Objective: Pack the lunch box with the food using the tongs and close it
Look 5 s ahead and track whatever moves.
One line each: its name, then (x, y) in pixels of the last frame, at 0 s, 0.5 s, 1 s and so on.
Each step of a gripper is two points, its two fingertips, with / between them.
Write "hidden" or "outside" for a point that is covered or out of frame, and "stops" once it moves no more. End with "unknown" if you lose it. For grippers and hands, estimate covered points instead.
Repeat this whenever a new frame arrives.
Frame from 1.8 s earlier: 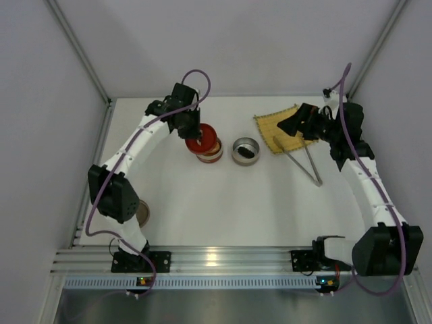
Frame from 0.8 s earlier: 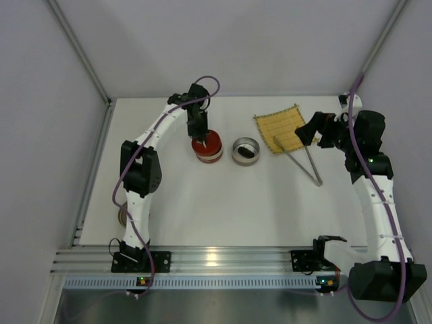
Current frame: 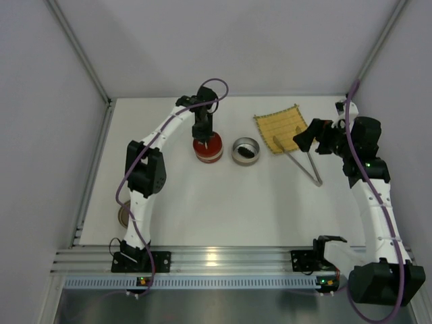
red lid with handle: (207, 144) (208, 146) (208, 147) (207, 149) (209, 157) (205, 173) (206, 193) (213, 214) stops
red round food container: (209, 150) (209, 150) (209, 151) (208, 153) (209, 161) (206, 177) (207, 196) (213, 217) stops
robot's left gripper: (206, 143)/(207, 143) (207, 144)/(208, 144) (207, 145)/(208, 145) (206, 148)/(206, 148) (208, 155)/(209, 156) (204, 170)/(205, 170) (210, 207)/(210, 208) (213, 213)/(213, 215) (208, 206)/(210, 219) (208, 213)/(208, 222) (209, 195)/(209, 195)

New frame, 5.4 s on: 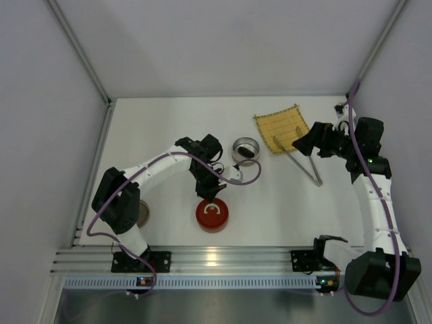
taupe lid with handle: (134, 214) (134, 214) (134, 214) (134, 214) (134, 214) (134, 214) (134, 214) (134, 214) (135, 213) (143, 208) (155, 200)
robot's left gripper: (212, 202)/(212, 202) (211, 200)/(211, 207) (213, 199)/(213, 199) (213, 199)/(213, 200) (212, 201)/(211, 207) (211, 203)/(210, 214) (155, 179)/(160, 185) (142, 203)/(148, 205) (140, 203)/(147, 205) (153, 197)/(161, 199) (165, 188)/(171, 192)

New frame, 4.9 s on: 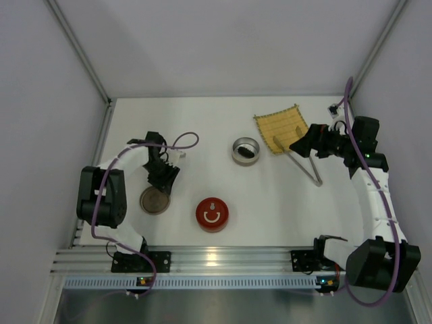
taupe lid with handle: (155, 200) (155, 200) (155, 200) (157, 200) (164, 199) (175, 190) (194, 177) (212, 165) (214, 169) stops
robot's left gripper: (163, 191)/(170, 195) (169, 188)/(175, 194) (165, 201)/(169, 207) (165, 206)/(168, 209) (168, 215)/(169, 216) (184, 186)/(184, 186) (192, 177)/(192, 177) (210, 178)/(210, 178) (212, 181)/(212, 181) stops
robot's right gripper: (291, 146)/(308, 144) (291, 146)/(308, 144) (291, 146)/(308, 144) (291, 146)/(308, 144) (291, 146)/(308, 145) (291, 142)/(307, 141) (276, 142)/(291, 138) (249, 156)/(257, 141) (238, 170)/(238, 153) (229, 174)/(227, 156) (224, 174)/(222, 163)

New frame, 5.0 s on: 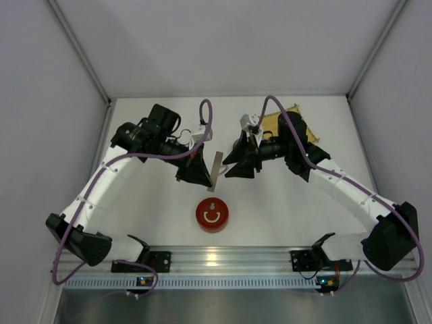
taupe lid with handle: (215, 171) (216, 171) (218, 170) (228, 167) (262, 176) (265, 190) (265, 195) stops
robot's left gripper: (213, 184)/(213, 184) (214, 183)/(214, 183) (215, 182)/(215, 182) (211, 169)/(212, 184) (179, 153)/(187, 163) (175, 158)/(185, 167) (173, 163)/(183, 171) stops
robot's right gripper: (224, 174)/(222, 164) (224, 175)/(222, 167) (222, 172)/(222, 169) (232, 160)/(232, 160) (268, 176)/(268, 175) (267, 191)/(267, 190) (261, 193)/(262, 190) (260, 194)/(261, 190) (260, 195)/(262, 190) (263, 196)/(266, 190) (266, 195)/(269, 189)

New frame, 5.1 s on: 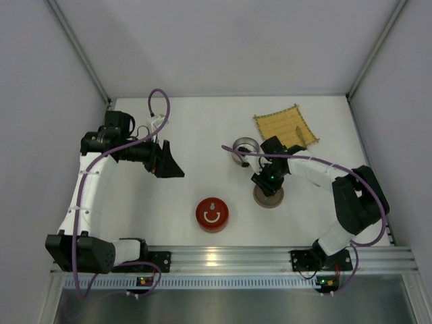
taupe lid with handle: (269, 194) (268, 192) (252, 155) (250, 147) (250, 148) (248, 147) (246, 149) (245, 150) (245, 151) (248, 159) (249, 167)
taupe steel-lined food container: (246, 151) (246, 151) (246, 151) (246, 151) (246, 151) (246, 151) (246, 151) (245, 152) (245, 154) (247, 163) (249, 170)
robot's left gripper: (174, 165)/(184, 173) (174, 166)/(184, 174) (177, 166)/(186, 174) (177, 171)/(185, 178) (178, 171)/(185, 178) (179, 172)/(185, 179) (176, 173)/(183, 179) (176, 172)/(183, 178) (176, 172)/(182, 178) (174, 174)/(180, 180) (171, 172)/(179, 178)
robot's right gripper: (266, 194)/(269, 189) (270, 189)/(270, 189) (257, 153)/(257, 152) (254, 148)/(254, 147) (252, 143)/(252, 143) (250, 144)/(250, 144) (247, 146)/(247, 145) (246, 147)/(246, 146) (246, 148)/(246, 148) (249, 157)/(249, 157) (251, 166)/(251, 166)

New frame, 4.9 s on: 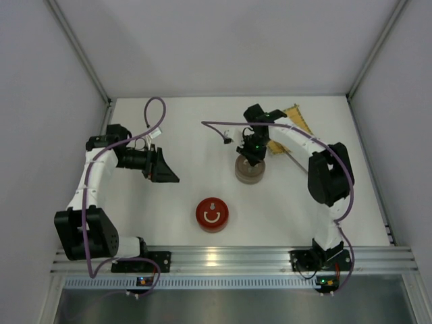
taupe lid with handle: (250, 167) (246, 167) (241, 170) (237, 175) (237, 181) (240, 183) (245, 184) stops
taupe steel-lined food container: (250, 170) (246, 171) (241, 174) (237, 179) (237, 185) (240, 187) (245, 188) stops
robot's left gripper: (172, 174)/(179, 179) (164, 164)/(177, 171) (162, 163)/(176, 169) (190, 171)/(194, 175) (201, 170)/(205, 173) (199, 168)/(204, 172) (198, 168)/(203, 172) stops
robot's right gripper: (252, 165)/(252, 165) (249, 168)/(249, 167) (244, 170)/(244, 170) (236, 177)/(236, 177) (240, 181)/(240, 181) (237, 187)/(245, 183) (248, 190)/(259, 184) (255, 179)/(258, 177) (249, 181)/(249, 181) (245, 180)/(245, 180) (244, 185)/(244, 185)

